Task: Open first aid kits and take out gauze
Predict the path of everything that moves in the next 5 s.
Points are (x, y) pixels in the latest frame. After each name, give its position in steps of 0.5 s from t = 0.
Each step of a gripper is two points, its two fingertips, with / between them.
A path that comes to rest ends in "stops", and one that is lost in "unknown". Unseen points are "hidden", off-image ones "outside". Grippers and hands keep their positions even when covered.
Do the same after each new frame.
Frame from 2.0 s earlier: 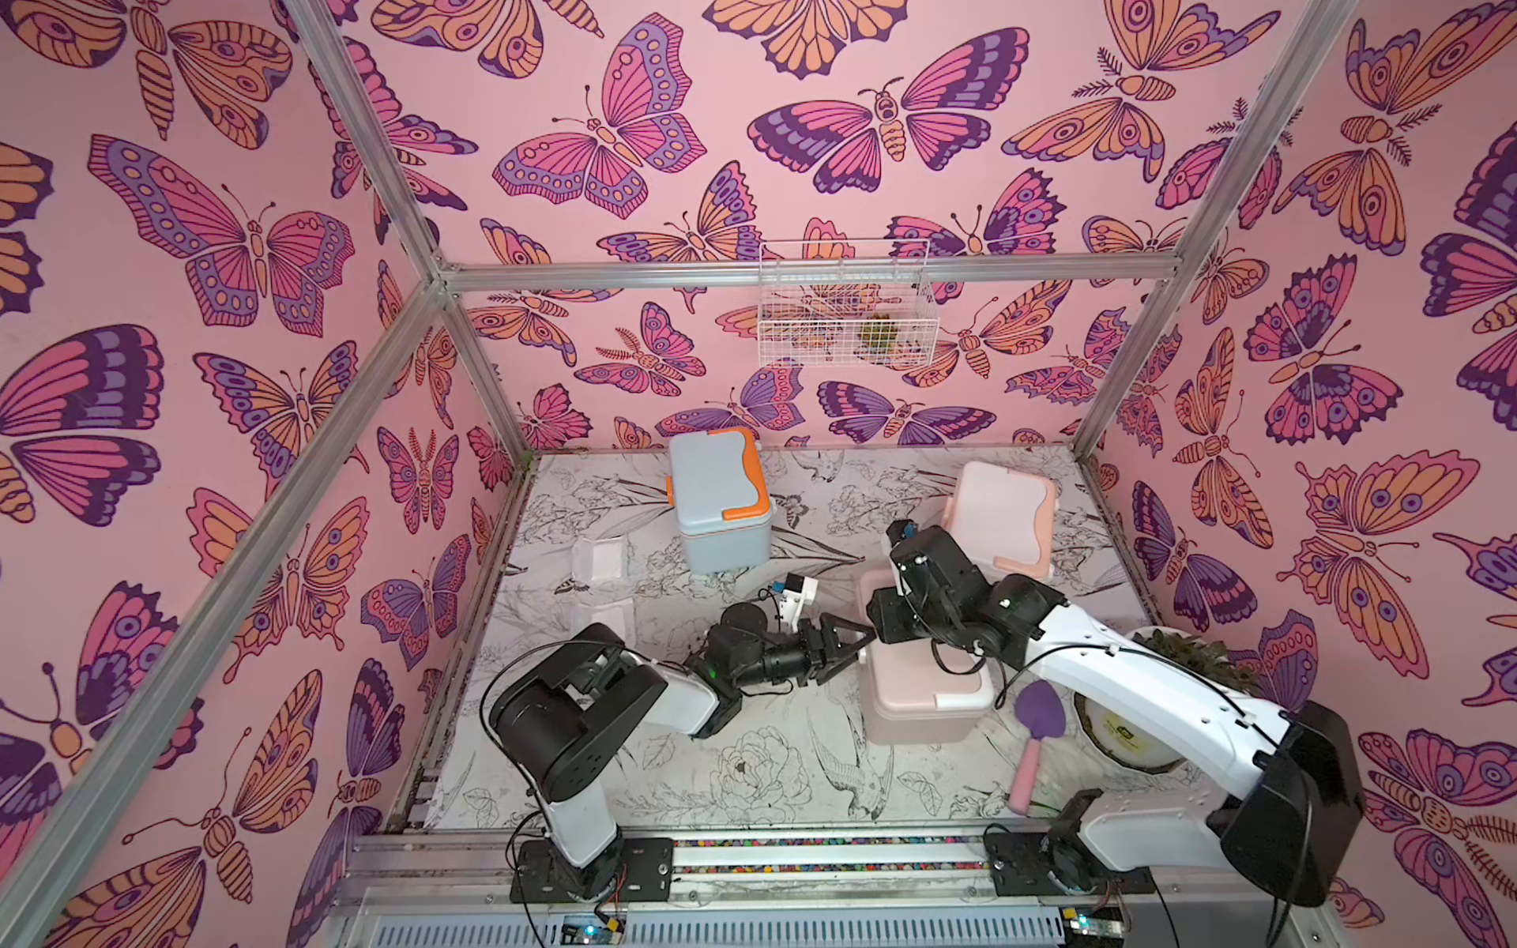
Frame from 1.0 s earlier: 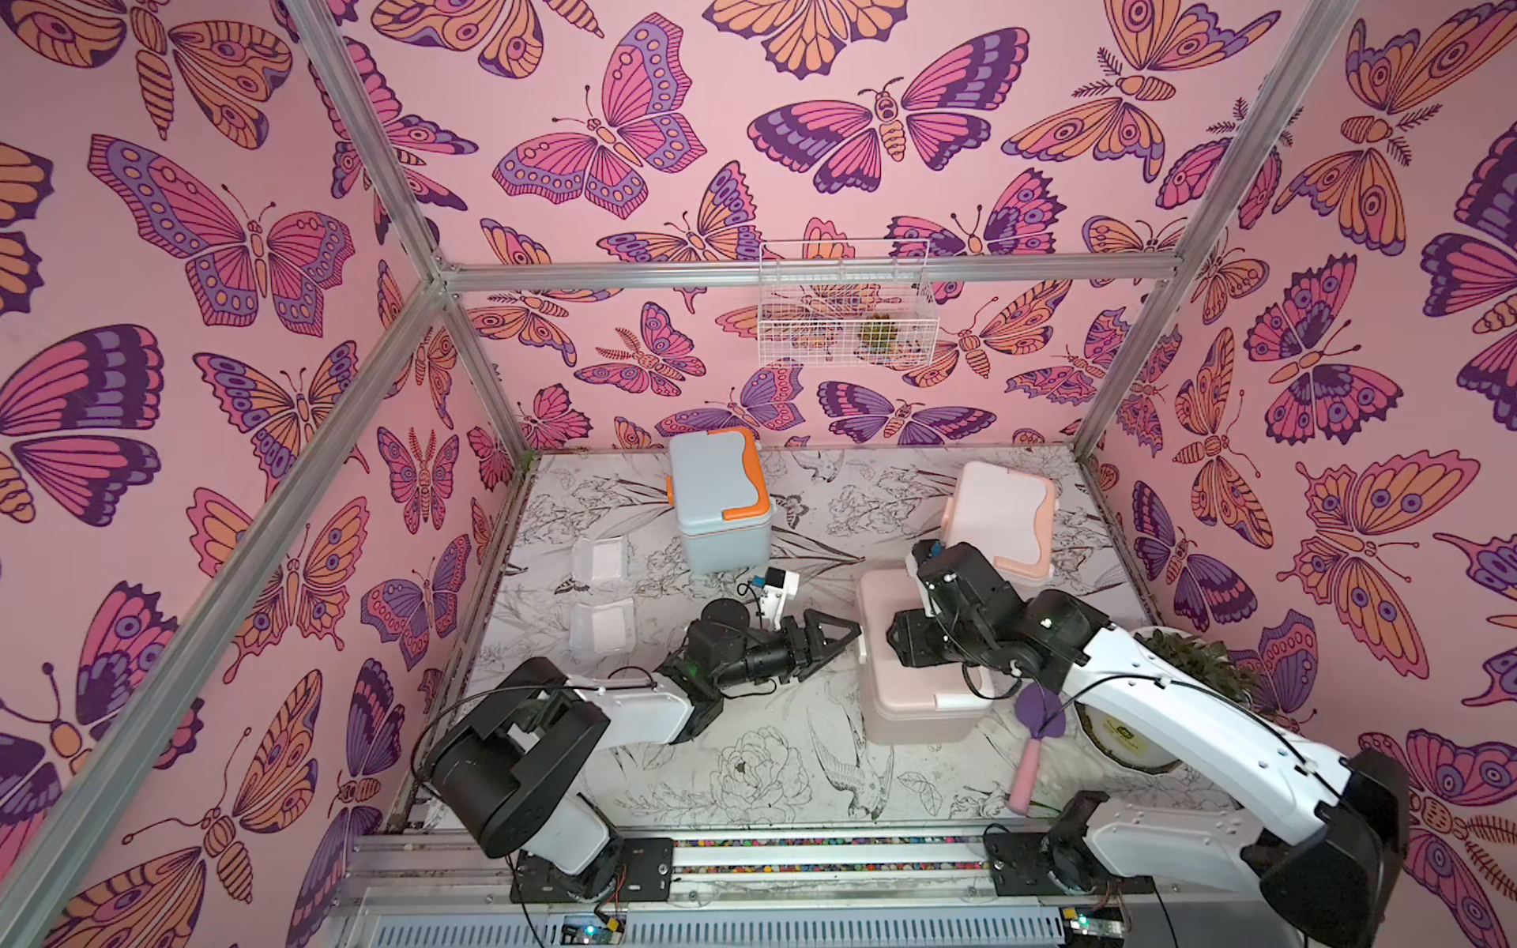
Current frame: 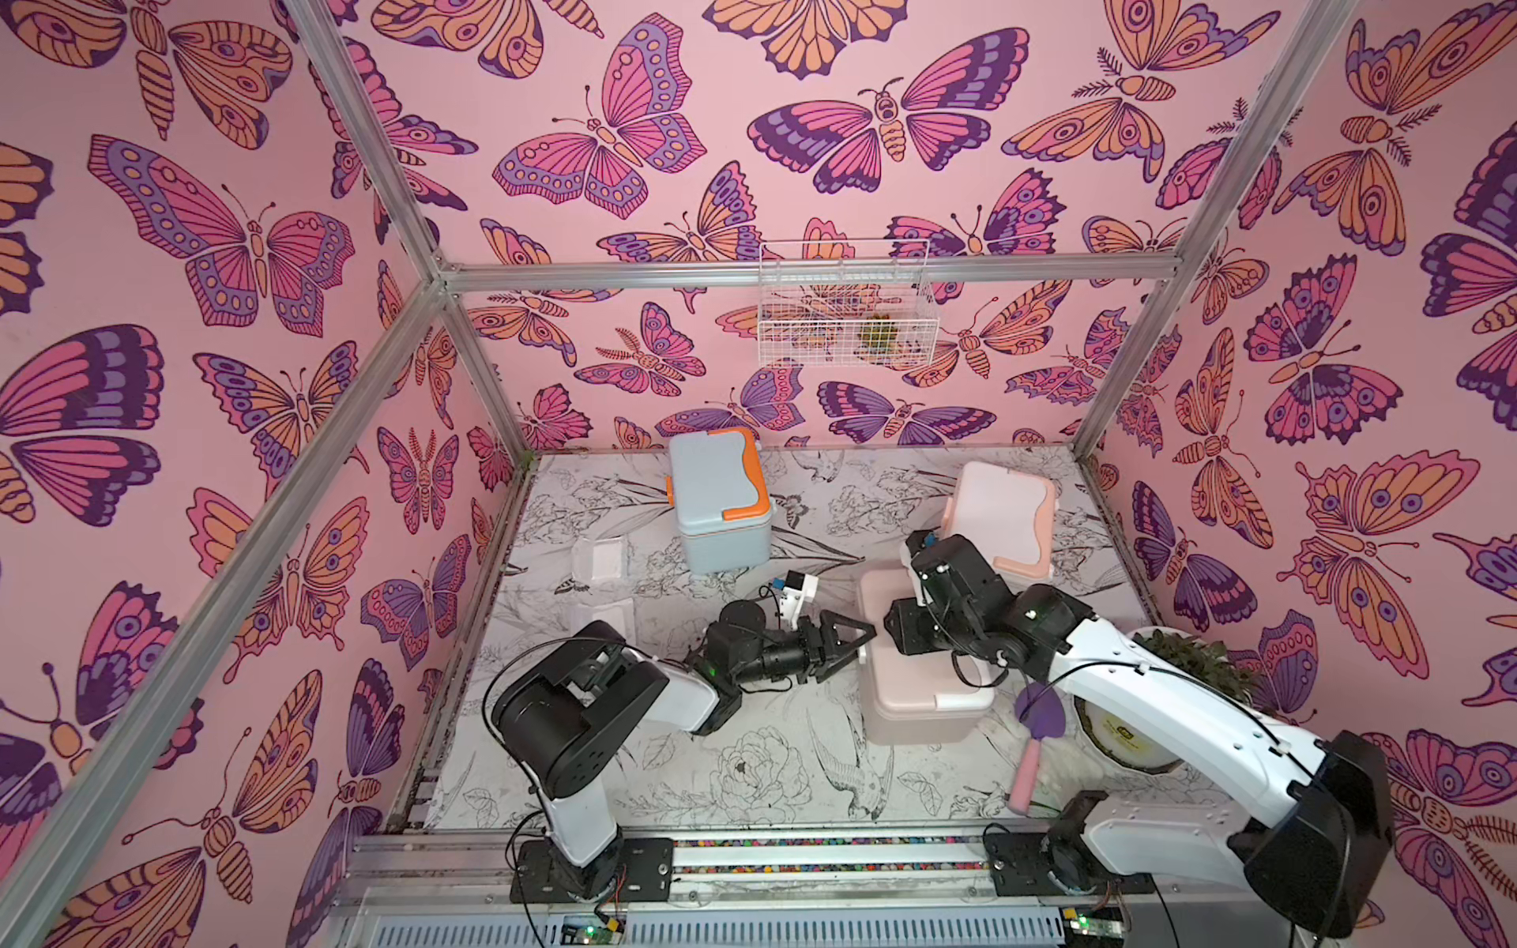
robot's left gripper: (863, 651)/(877, 633) (858, 650)/(870, 629) (842, 625)/(849, 612) (830, 644)/(879, 644) (822, 662)/(875, 668) (833, 632)/(894, 640) (815, 636)/(871, 642) (796, 655)/(851, 655) (852, 644)/(893, 628) (849, 640)/(888, 620) (844, 640)/(883, 620)
robot's right gripper: (885, 625)/(909, 624) (881, 619)/(904, 618) (875, 612)/(902, 611) (930, 648)/(979, 649) (939, 653)/(989, 656) (939, 653)/(989, 656) (939, 654)/(988, 658) (938, 654)/(988, 657) (932, 655)/(981, 658) (922, 654)/(969, 656) (914, 651)/(960, 653)

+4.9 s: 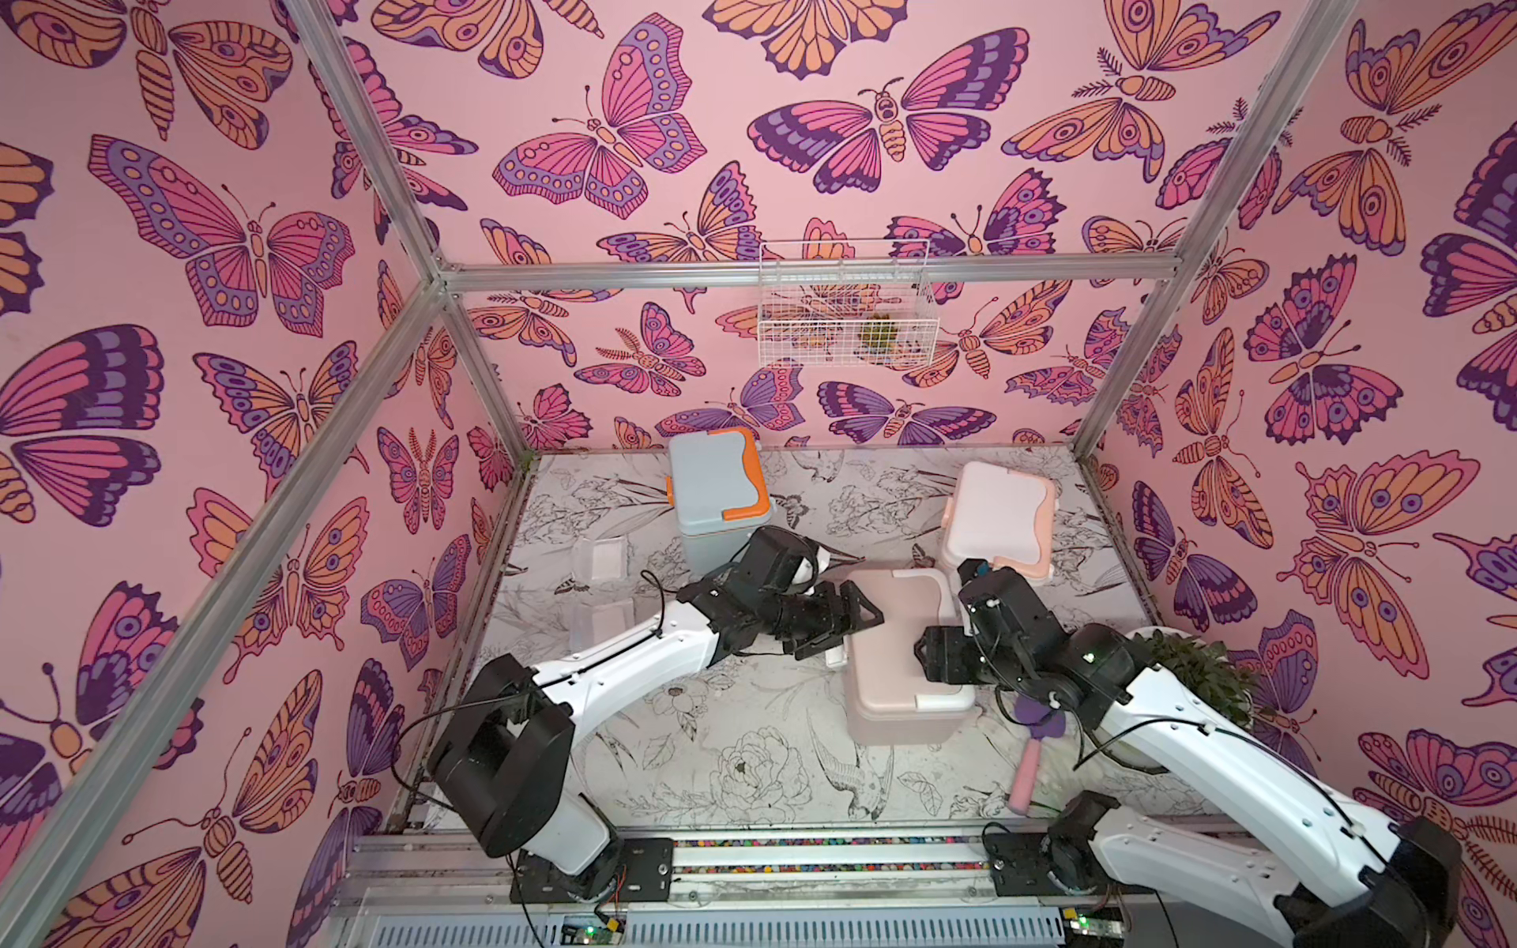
robot's left gripper: (845, 640)/(884, 620) (840, 639)/(877, 616) (831, 624)/(859, 591) (860, 601)/(883, 568) (945, 588)/(977, 561) (973, 615)/(1015, 594) (998, 636)/(1045, 619) (897, 589)/(953, 581) (816, 634)/(869, 642) (838, 638)/(861, 645) (856, 649)/(858, 650)
robot's right gripper: (916, 651)/(961, 653) (907, 649)/(954, 651) (885, 648)/(940, 654) (900, 641)/(954, 646) (932, 644)/(985, 648) (967, 652)/(1016, 656) (961, 653)/(1002, 662) (985, 669)/(1013, 678) (1005, 664)/(1036, 671) stops

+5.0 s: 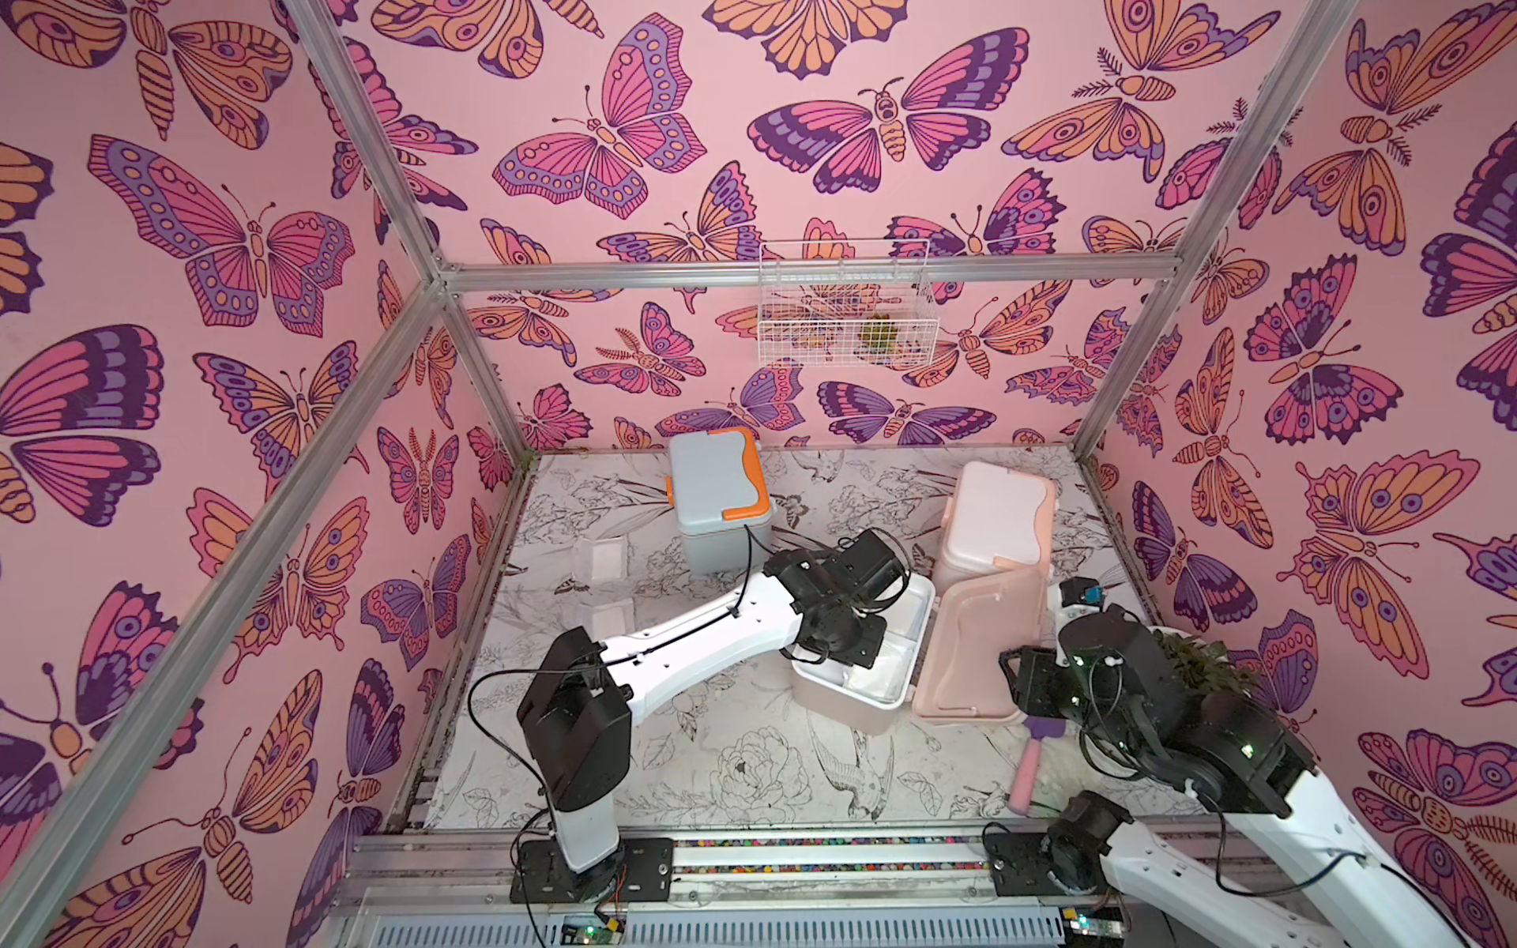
white gauze packet: (841, 642) (798, 619) (691, 625) (680, 624) (670, 622) stops
white gauze packet: (901, 609) (899, 607) (897, 607) (891, 608) (887, 609) (887, 609) (887, 609) (887, 609) (887, 609) (886, 609) (869, 605)
robot's left gripper: (856, 649)/(858, 650) (807, 605)/(809, 605) (662, 609)/(663, 609) (655, 605)/(657, 604) (650, 609)/(652, 609) (639, 607)/(661, 603) (710, 588)/(753, 587) (820, 582)/(862, 591) (858, 588)/(877, 594) (871, 596)/(879, 598) (869, 589)/(871, 589)

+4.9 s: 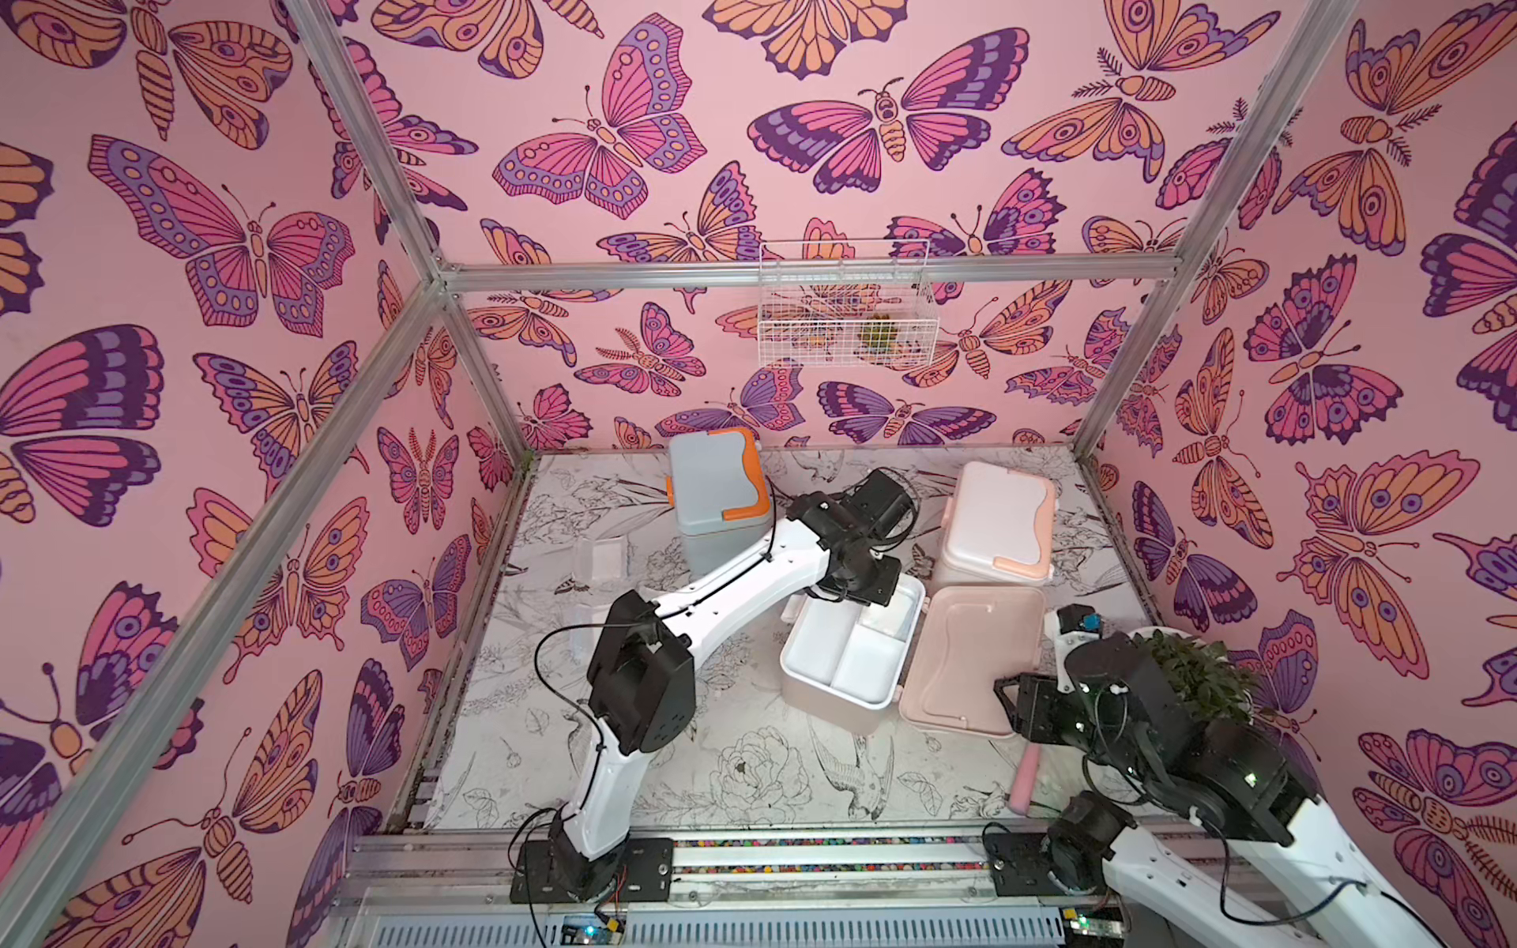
white gauze packet: (884, 609) (808, 588) (699, 668) (687, 676) (675, 683) (668, 687) stops
robot's left gripper: (874, 594)/(876, 595) (788, 574)/(790, 575) (676, 657)/(678, 656) (664, 673)/(665, 673) (647, 678)/(649, 677) (640, 679)/(644, 678) (629, 671)/(667, 661) (757, 611)/(802, 617) (820, 630)/(848, 640) (842, 641)/(856, 647) (842, 642)/(845, 643)
robot's right gripper: (997, 687)/(1029, 693) (997, 688)/(1029, 693) (994, 689)/(1026, 694) (992, 691)/(1024, 696) (991, 695)/(1024, 699) (986, 701)/(1022, 706) (982, 699)/(1024, 706) (974, 701)/(1018, 713) (974, 699)/(1017, 712) (972, 700)/(1026, 721) (951, 700)/(1002, 730)

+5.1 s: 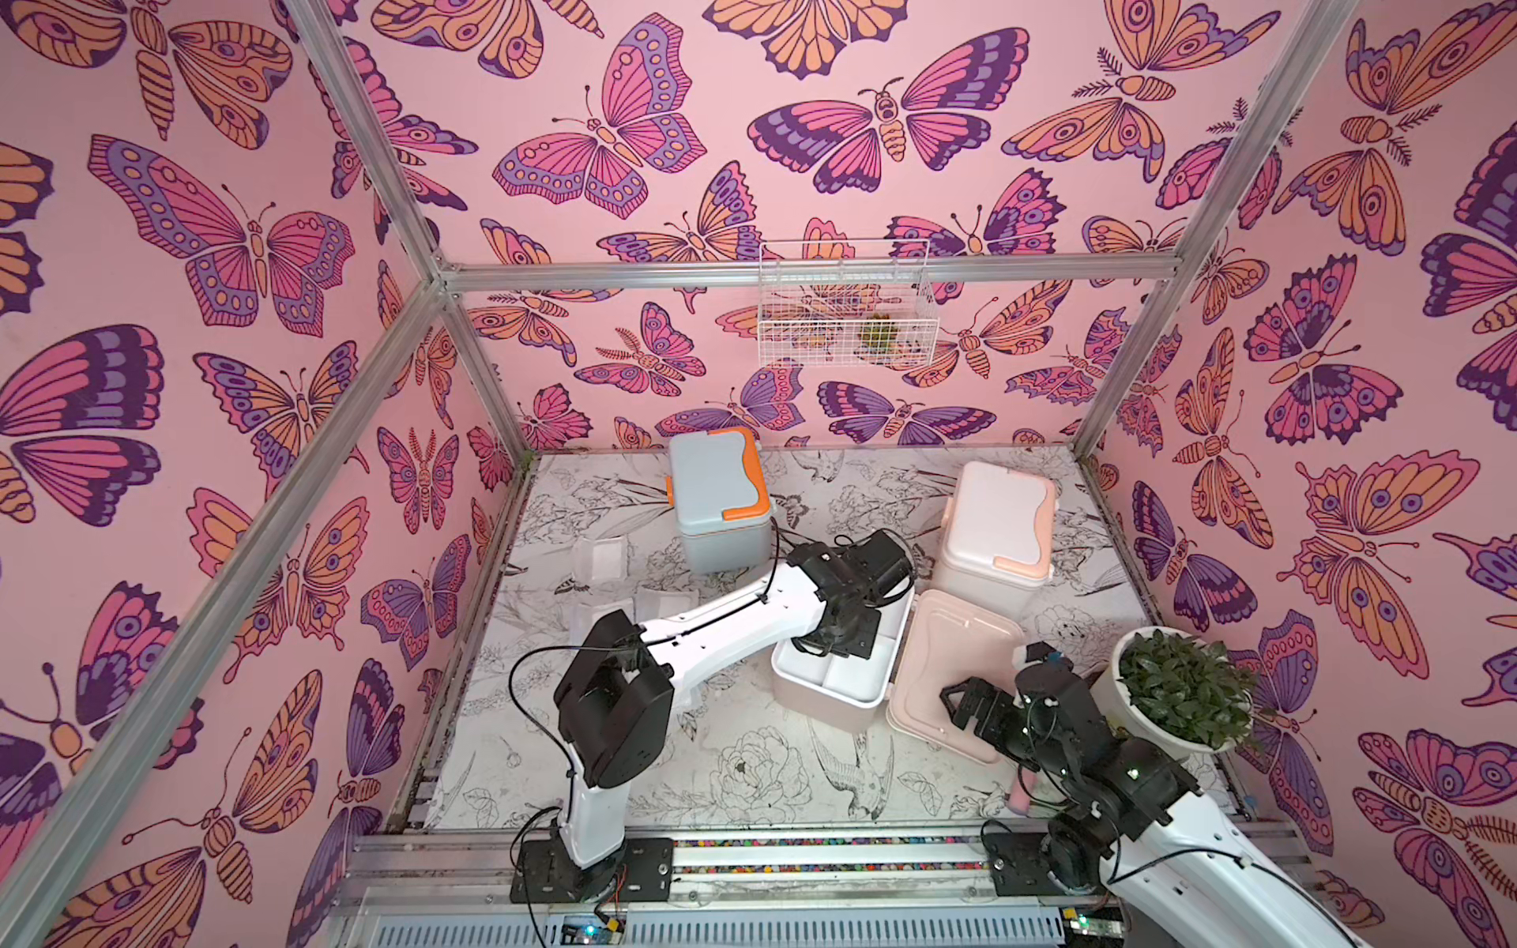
white divided tray: (844, 633) (833, 635) (823, 635) (823, 635) (827, 635) (786, 605) (732, 577) (687, 569) (747, 589) (810, 615) (818, 626)
robot's left gripper: (842, 643)/(844, 644) (831, 646)/(833, 646) (823, 646)/(825, 647) (823, 646)/(825, 647) (828, 646)/(830, 647) (834, 622)/(836, 622) (732, 589)/(733, 588) (691, 580)/(692, 578) (756, 596)/(758, 595) (809, 631)/(811, 631) (817, 635)/(819, 636)
robot's right gripper: (945, 696)/(992, 728) (948, 677)/(974, 706) (953, 671)/(974, 694) (954, 670)/(977, 693) (957, 677)/(982, 700) (958, 672)/(983, 695) (957, 664)/(983, 686) stops

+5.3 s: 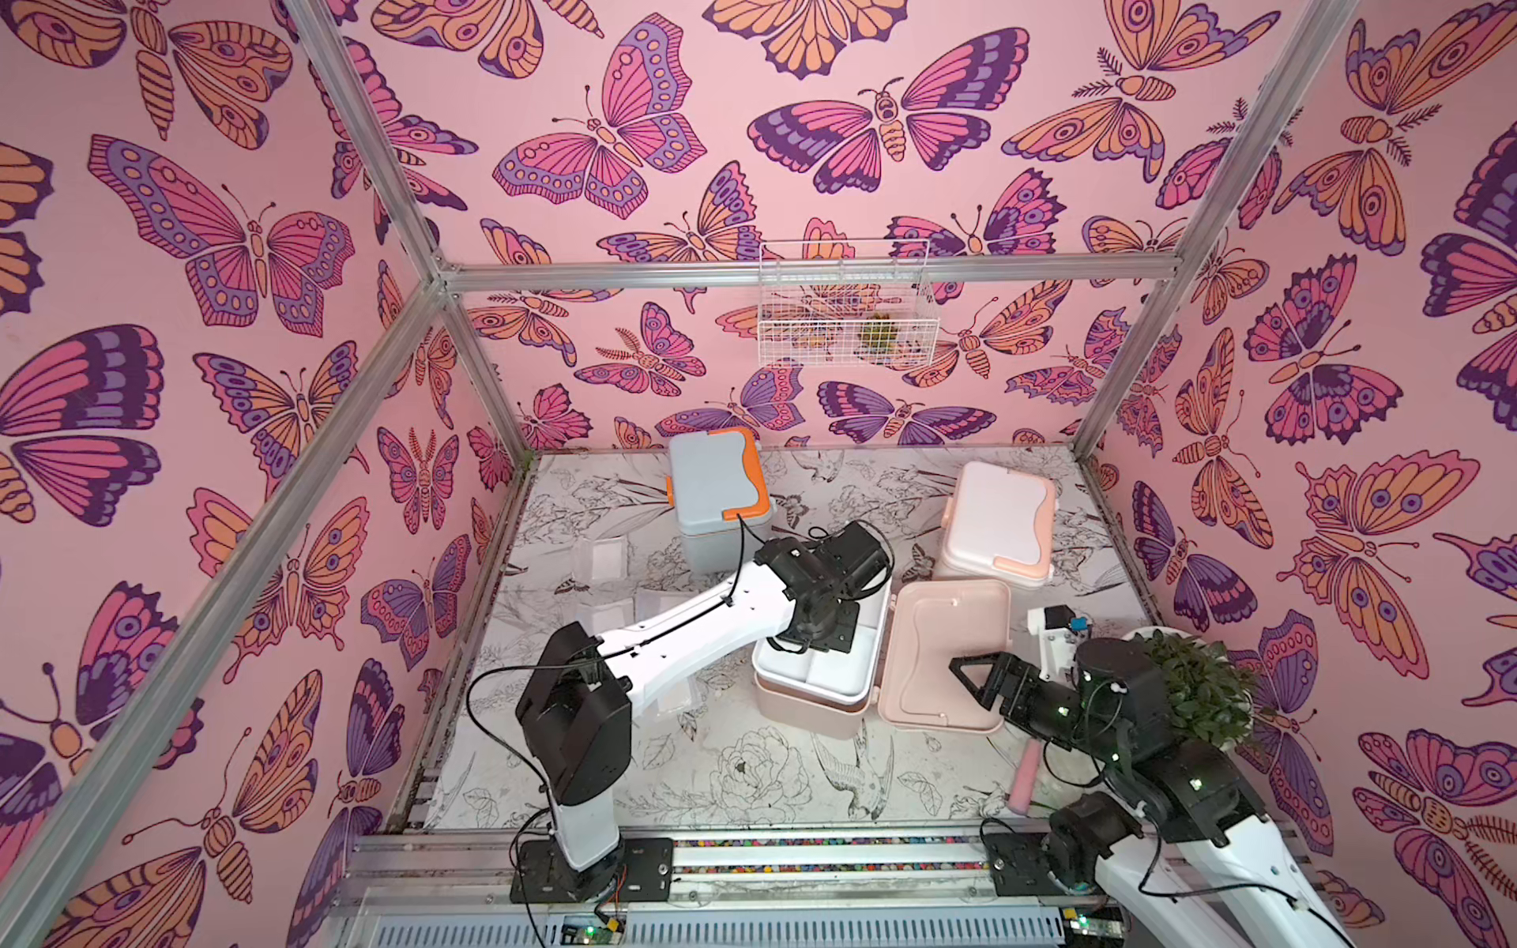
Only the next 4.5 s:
white divided tray: (823, 630) (824, 632) (825, 635) (821, 639) (818, 642) (820, 640) (827, 640) (854, 640) hidden hidden
robot's left gripper: (822, 635)/(824, 636) (826, 637)/(828, 638) (827, 641)/(829, 642) (823, 647)/(825, 648) (806, 653)/(837, 663) (724, 625)/(788, 625) (768, 656)/(817, 645) (811, 670)/(856, 664) (729, 654)/(773, 638) (759, 638)/(794, 614)
robot's right gripper: (954, 664)/(982, 684) (954, 665)/(982, 685) (953, 665)/(981, 685) (952, 666)/(980, 686) (950, 665)/(978, 685) (947, 666)/(977, 686) (945, 634)/(977, 652) (900, 600)/(929, 614) (844, 625)/(875, 633) (873, 627)/(924, 626)

